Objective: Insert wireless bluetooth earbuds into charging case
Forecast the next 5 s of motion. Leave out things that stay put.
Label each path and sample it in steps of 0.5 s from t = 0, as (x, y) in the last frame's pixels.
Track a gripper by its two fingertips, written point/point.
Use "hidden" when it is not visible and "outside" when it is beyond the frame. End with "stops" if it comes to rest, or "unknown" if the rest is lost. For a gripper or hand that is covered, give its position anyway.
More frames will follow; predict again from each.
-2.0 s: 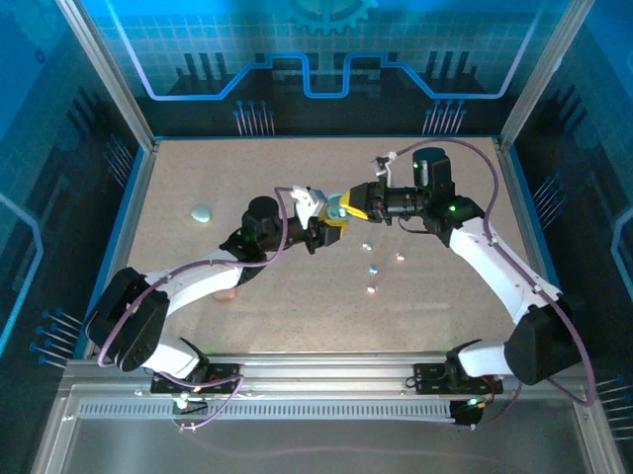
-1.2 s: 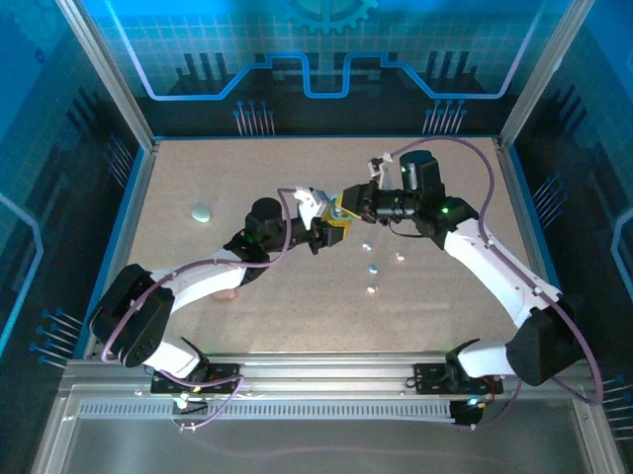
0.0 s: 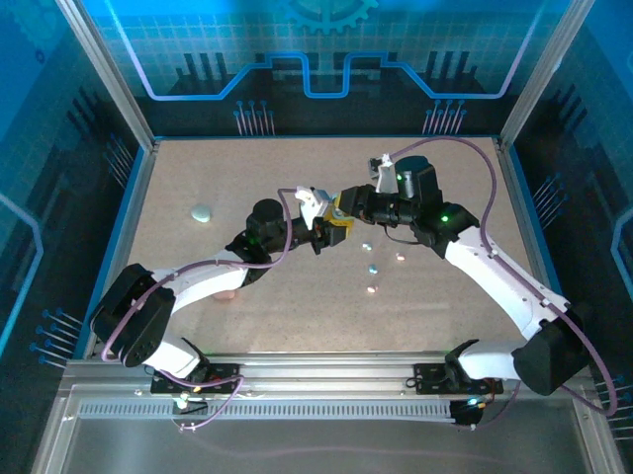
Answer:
blue earbud: (373, 269) (373, 269) (373, 269) (373, 269) (373, 269) (373, 269) (373, 269) (374, 263) (379, 238) (379, 217) (368, 215)
robot's left gripper: (346, 210)/(352, 219) (347, 211)/(353, 221) (346, 210)/(353, 220) (342, 204)/(349, 214) (337, 200)/(345, 210) (335, 200)/(343, 211) (334, 201)/(342, 212) (334, 201)/(342, 212) (336, 204)/(343, 214) (345, 214)/(351, 224) (352, 216)/(357, 227)
robot's right gripper: (337, 197)/(342, 200) (339, 198)/(346, 202) (344, 198)/(353, 202) (410, 202)/(419, 208) (377, 253)/(387, 256) (368, 260)/(378, 261) (368, 264)/(377, 264) (369, 262)/(375, 262) (379, 227)/(384, 228) (376, 206)/(381, 208) (366, 204)/(370, 206)

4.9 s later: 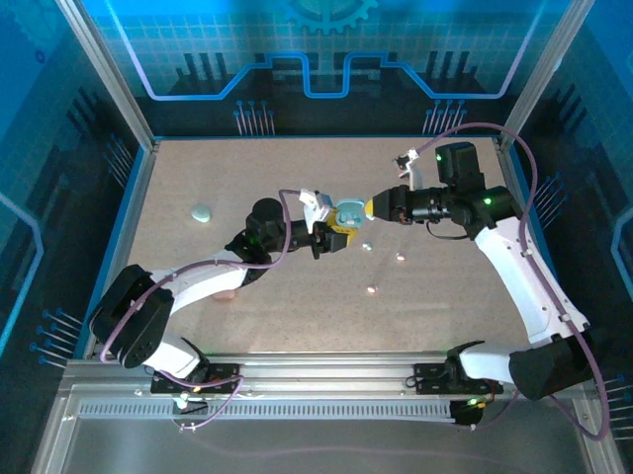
blue earbud: (370, 215) (363, 216) (357, 216) (356, 216) (355, 216) (355, 217) (355, 217) (354, 217) (355, 217) hidden hidden
robot's right gripper: (368, 205)/(371, 207) (359, 206)/(363, 207) (355, 207)/(358, 209) (353, 207)/(358, 209) (353, 207)/(360, 210) (354, 207)/(362, 209) (354, 207)/(361, 210) (355, 207)/(363, 208) (375, 195)/(388, 197) (364, 176)/(376, 184) (353, 196)/(365, 202)

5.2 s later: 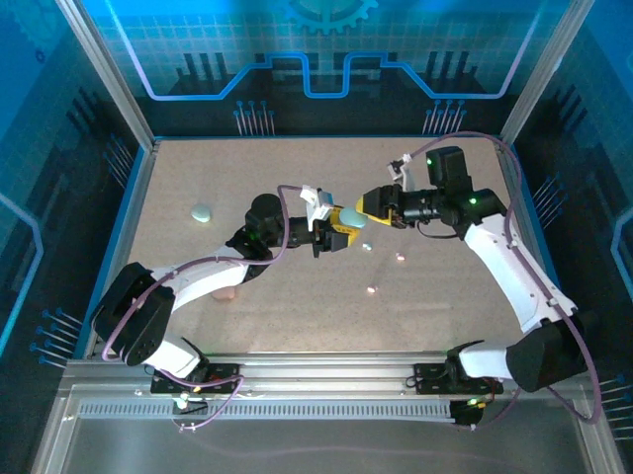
blue charging case: (352, 217) (351, 214) (350, 211) (349, 209) (354, 203) (345, 209) (325, 214) stops
robot's left gripper: (356, 217)/(359, 228) (356, 215)/(360, 226) (356, 213)/(360, 225) (356, 212)/(361, 228) (344, 214)/(354, 233) (306, 200)/(324, 217) (282, 205)/(304, 216) (277, 206)/(300, 215) (232, 236)/(260, 228) (200, 297)/(221, 273) (209, 302)/(222, 278)
robot's right gripper: (358, 204)/(368, 211) (355, 210)/(361, 218) (354, 210)/(357, 214) (355, 209)/(358, 213) (364, 199)/(367, 203) (349, 209)/(353, 214) (327, 213)/(332, 217) (329, 215)/(339, 222) (335, 202)/(348, 209) (345, 219)/(360, 225) (348, 222)/(362, 228)

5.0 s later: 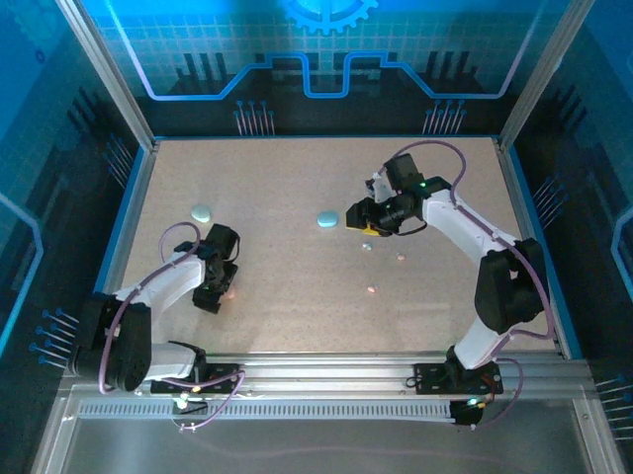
pink charging case: (225, 292) (225, 292) (239, 282) (259, 269) (279, 255) (299, 241) (298, 239) (313, 222) (324, 217) (336, 212) (343, 209)
robot's left gripper: (209, 302)/(222, 278) (216, 299)/(222, 286) (234, 286)/(241, 274) (285, 255)/(292, 242) (293, 250)/(300, 236) (294, 248)/(301, 235) (294, 247)/(300, 233) (283, 213)/(304, 196) (315, 200)/(329, 223) (331, 201)/(341, 229) (341, 198)/(349, 221)
robot's right gripper: (348, 222)/(362, 228) (349, 225)/(363, 231) (350, 233)/(363, 240) (332, 243)/(342, 245) (310, 240)/(319, 241) (301, 235)/(310, 237) (301, 235)/(306, 237) (320, 217)/(324, 219) (353, 199)/(354, 202) (353, 205)/(354, 208) (352, 205)/(352, 209)

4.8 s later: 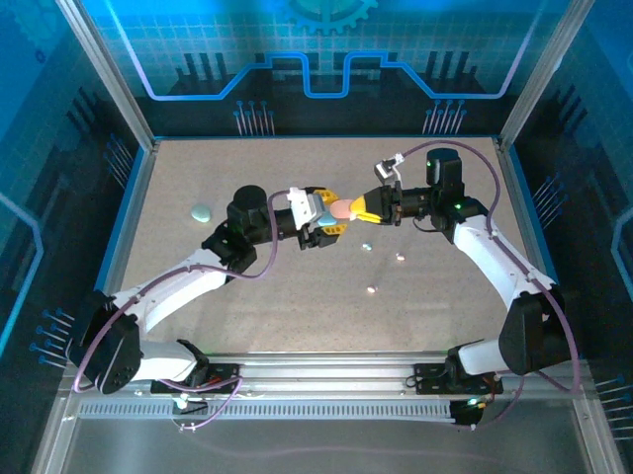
pink charging case: (343, 209) (343, 209) (349, 217) (350, 221) (349, 211) (349, 213) (348, 216) (348, 216) (346, 207) stops
robot's left gripper: (338, 198)/(346, 223) (344, 201)/(350, 217) (350, 208)/(354, 223) (348, 205)/(354, 230) (348, 200)/(354, 221) (349, 200)/(354, 219) (348, 207)/(352, 222) (347, 209)/(351, 224) (345, 197)/(352, 219) stops

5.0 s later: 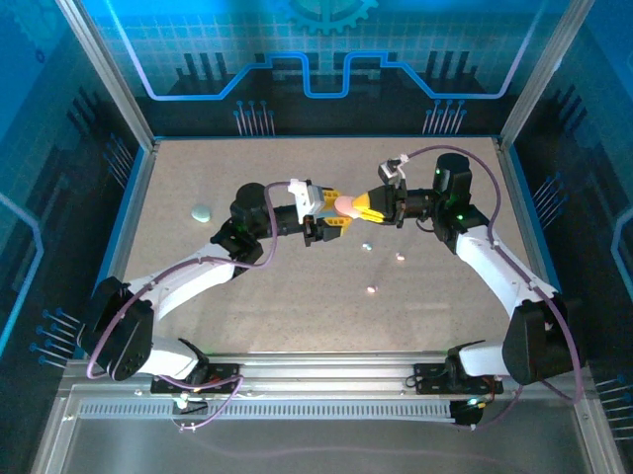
pink charging case: (347, 206) (347, 207) (346, 208) (346, 208) (348, 210) (352, 213) (353, 216) (353, 220) (355, 222) (357, 224) (356, 229)
robot's left gripper: (346, 199)/(352, 216) (347, 200)/(352, 217) (348, 201)/(352, 218) (348, 202)/(351, 217) (349, 204)/(353, 218) (353, 208)/(356, 222) (356, 213)/(359, 226) (356, 214)/(359, 226) (356, 222)/(359, 234) (357, 227)/(359, 240) (357, 229)/(358, 242)
robot's right gripper: (355, 203)/(355, 206) (355, 204)/(355, 207) (355, 204)/(354, 208) (354, 204)/(354, 207) (356, 197)/(360, 206) (372, 204)/(384, 201) (362, 221)/(377, 208) (363, 220)/(378, 207) (365, 212)/(380, 200) (358, 222)/(366, 209) (359, 220)/(362, 212)

